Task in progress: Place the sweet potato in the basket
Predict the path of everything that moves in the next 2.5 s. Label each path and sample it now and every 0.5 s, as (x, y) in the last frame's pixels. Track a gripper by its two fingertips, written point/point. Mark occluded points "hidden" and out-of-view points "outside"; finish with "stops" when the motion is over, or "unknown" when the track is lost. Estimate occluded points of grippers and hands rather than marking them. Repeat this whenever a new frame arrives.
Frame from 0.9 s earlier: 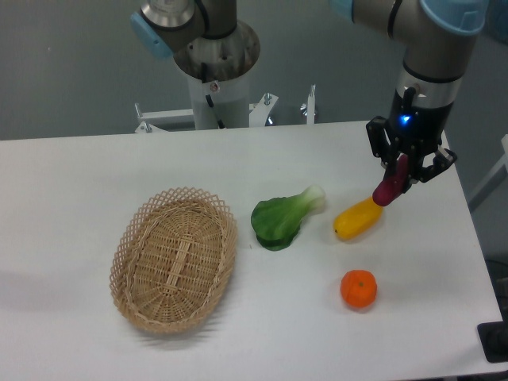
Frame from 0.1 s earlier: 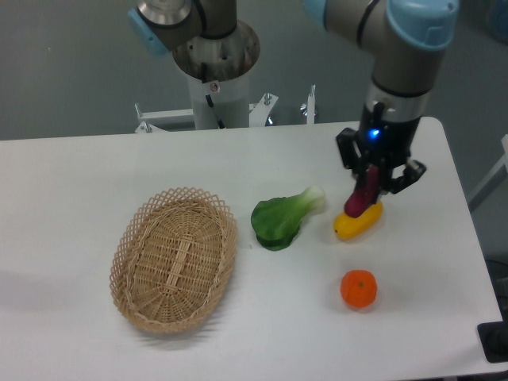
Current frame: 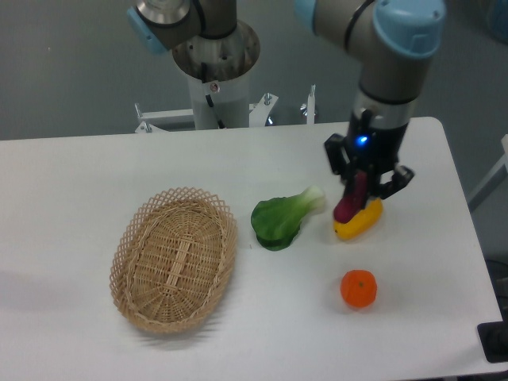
purple sweet potato: (352, 198) (258, 241) (174, 259) (167, 254) (171, 261) (177, 265)
gripper: (359, 201)/(352, 198) (269, 244)/(262, 241) (182, 260)/(176, 257) (173, 259)/(168, 254) (182, 269)/(153, 243) (210, 279)/(172, 257)

